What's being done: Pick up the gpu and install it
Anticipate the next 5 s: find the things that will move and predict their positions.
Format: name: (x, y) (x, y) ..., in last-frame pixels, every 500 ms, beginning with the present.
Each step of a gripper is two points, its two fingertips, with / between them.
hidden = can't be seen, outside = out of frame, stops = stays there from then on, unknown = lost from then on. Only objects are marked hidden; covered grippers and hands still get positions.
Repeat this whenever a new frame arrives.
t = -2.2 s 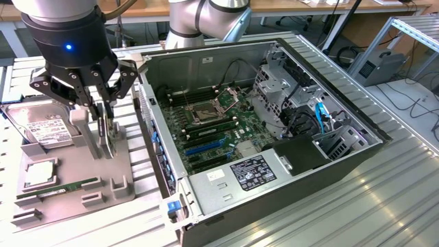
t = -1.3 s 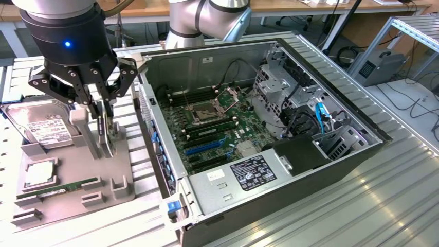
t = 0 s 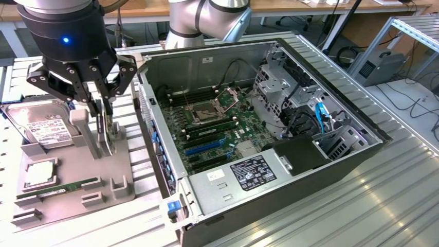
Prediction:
graphics card: (105, 128) (105, 127) (105, 126) (104, 125) (104, 125) (104, 124) (104, 123) (103, 122) (102, 118) (101, 114) (100, 111)
gripper: (156, 97)/(146, 98) (156, 97)/(146, 97) (155, 96)/(146, 97) (155, 95)/(146, 96) (155, 94)/(146, 95) (155, 93)/(146, 94) (155, 93)/(146, 93) (155, 92)/(146, 93) (155, 91)/(145, 91) (154, 86)/(144, 87) (153, 80)/(143, 81)

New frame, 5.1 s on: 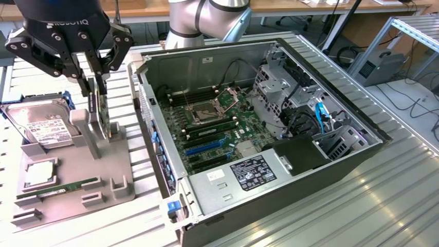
graphics card: (99, 110) (99, 109) (98, 107) (98, 106) (98, 105) (97, 104) (96, 102) (96, 101) (95, 100) stops
gripper: (153, 79)/(143, 80) (153, 77)/(143, 78) (153, 76)/(143, 77) (153, 75)/(142, 76) (152, 74)/(142, 75) (152, 72)/(142, 73) (152, 71)/(142, 72) (152, 70)/(142, 71) stops

